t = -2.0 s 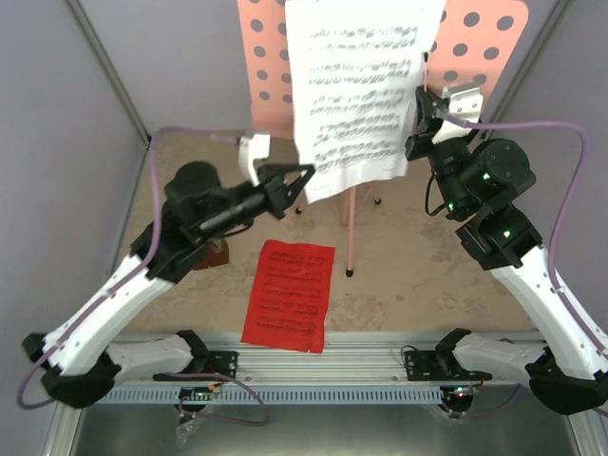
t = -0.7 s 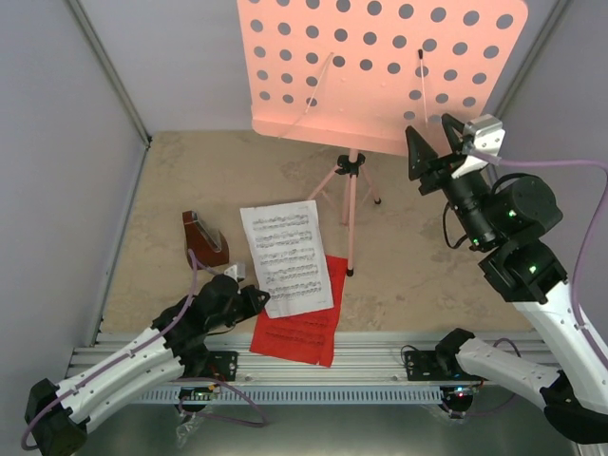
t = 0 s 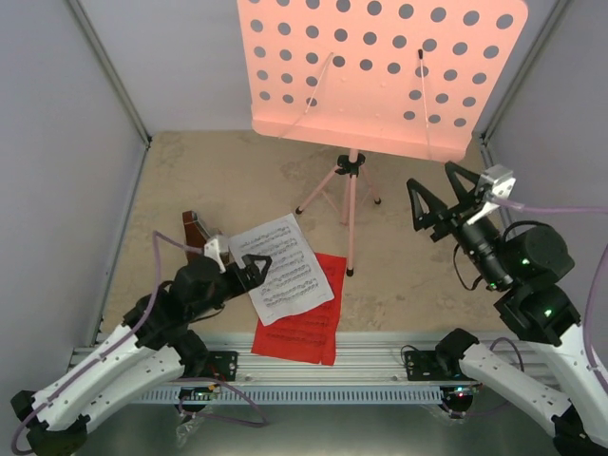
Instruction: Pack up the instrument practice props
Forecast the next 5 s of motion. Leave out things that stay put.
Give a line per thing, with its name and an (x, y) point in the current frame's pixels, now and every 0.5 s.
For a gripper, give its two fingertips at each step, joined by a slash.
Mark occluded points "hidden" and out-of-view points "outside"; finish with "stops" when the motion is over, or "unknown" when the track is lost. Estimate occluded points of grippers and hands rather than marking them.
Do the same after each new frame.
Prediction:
pink music stand: (371, 95) (371, 95) (371, 95) (371, 95) (371, 95) (373, 96) (381, 95) (385, 95) (382, 93) stops
robot's left gripper: (246, 271)/(271, 260) (289, 212)/(313, 224) (326, 182)/(345, 200) (337, 174)/(349, 185) (336, 169)/(346, 177) (342, 169)/(344, 170) (348, 167)/(350, 167) (348, 168)/(353, 168) (328, 183)/(349, 187) (323, 209)/(335, 214) (349, 212)/(359, 217)
robot's right gripper: (409, 180)/(446, 163) (373, 225)/(401, 218) (372, 234)/(400, 229) (372, 236)/(399, 232) (373, 237)/(400, 233) (374, 239)/(402, 236) (375, 241)/(402, 238) (373, 239)/(401, 233) (375, 196)/(398, 188) (377, 170)/(389, 157) (367, 157)/(374, 145)

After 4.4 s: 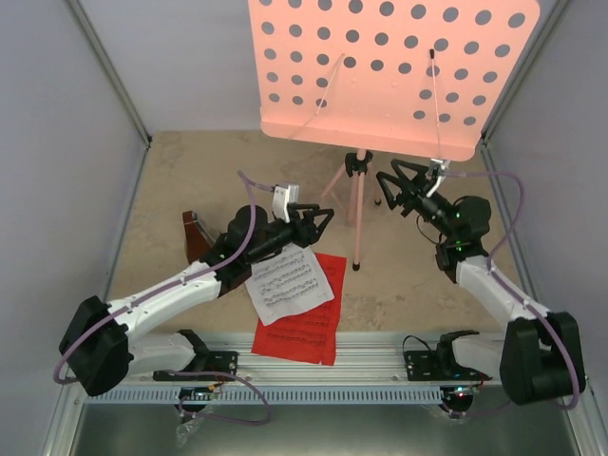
pink music stand: (382, 93) (381, 91) (381, 89) (382, 87) (382, 91) (386, 98) (389, 104) (393, 99) (365, 112) (335, 129) (317, 165)
robot's left gripper: (319, 207)/(333, 211) (347, 214)/(357, 219) (355, 198)/(367, 204) (359, 195)/(366, 198) (349, 201)/(361, 207) (343, 179)/(371, 200) (356, 177)/(382, 198) (367, 175)/(384, 192) (370, 172)/(386, 183) (344, 208)/(361, 207) (329, 225)/(344, 218)
robot's right gripper: (379, 175)/(392, 163) (368, 158)/(375, 145) (362, 149)/(368, 138) (357, 140)/(360, 130) (355, 144)/(356, 138) (359, 158)/(360, 152) (360, 163)/(361, 156) (362, 160)/(364, 154) (361, 147)/(363, 143) (333, 179)/(336, 179) (318, 198)/(321, 199)

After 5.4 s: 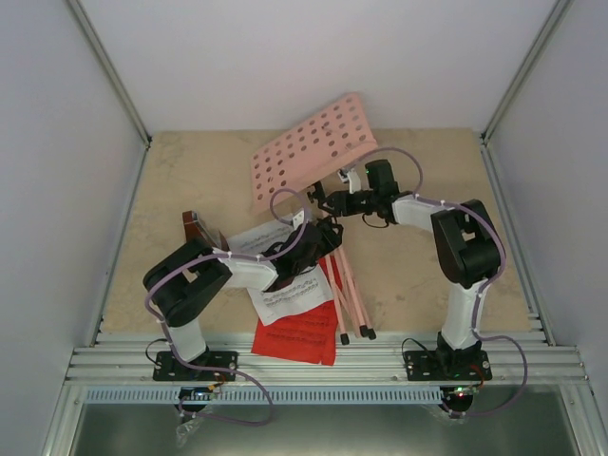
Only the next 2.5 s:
pink music stand: (321, 188) (320, 195) (321, 200) (322, 201) (329, 197) (338, 194)
robot's left gripper: (329, 235)/(342, 226) (320, 233)/(322, 231) (320, 212)/(334, 201) (284, 169)/(313, 165) (214, 162)/(247, 157) (151, 179)/(187, 165)
robot's right gripper: (320, 205)/(329, 204) (340, 205)/(359, 201) (342, 233)/(365, 224) (336, 278)/(361, 264) (358, 252)/(389, 243) (401, 205)/(435, 207)

